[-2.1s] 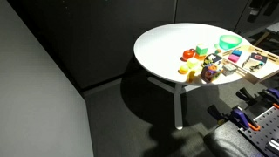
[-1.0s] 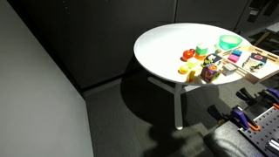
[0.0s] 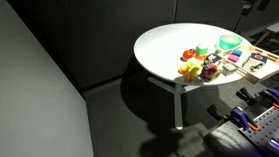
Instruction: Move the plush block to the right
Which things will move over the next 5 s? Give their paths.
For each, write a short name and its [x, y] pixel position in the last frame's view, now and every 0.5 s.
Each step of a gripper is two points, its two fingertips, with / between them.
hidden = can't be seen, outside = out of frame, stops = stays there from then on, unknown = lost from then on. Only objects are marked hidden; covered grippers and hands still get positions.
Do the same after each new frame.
gripper: [261, 11]/[245, 16] [252, 21]/[237, 26] [242, 31]/[228, 36] [237, 37]/[224, 42] [237, 38]/[224, 42] [234, 47]/[221, 52] [228, 54]/[216, 60] [225, 62]/[214, 68] [221, 64]/[212, 71] [220, 65]/[211, 72] [220, 68]/[212, 74]

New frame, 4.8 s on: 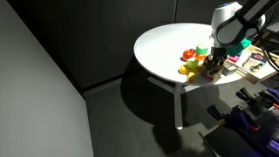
colorful plush block: [212, 73] [212, 71] [214, 63] [223, 59] [232, 55] [243, 57] [255, 62] [258, 64] [256, 64] [252, 63] [252, 62]
gripper: [221, 67]/[212, 74] [219, 67]/[212, 72] [221, 61]/[215, 64] [229, 54]/[223, 57] [239, 53]/[232, 55] [249, 55]/[242, 56] [258, 59]/[251, 61] [263, 62]/[255, 63] [265, 60]/[249, 63] [257, 59]/[243, 62] [255, 60]/[246, 62]

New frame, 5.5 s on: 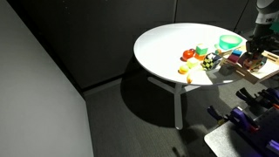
colorful plush block: [253, 62] [256, 54] [258, 48] [259, 42] [259, 45] [258, 48] [256, 51] stops
gripper: [258, 57]/[251, 58] [263, 52]/[257, 52] [266, 46]/[260, 45] [266, 39]/[260, 38] [267, 39]/[261, 38] [270, 40]/[258, 36] [268, 40]/[253, 35] [260, 41]/[245, 39] [258, 42]/[243, 42] [258, 38]/[243, 40] [255, 35]/[241, 38]

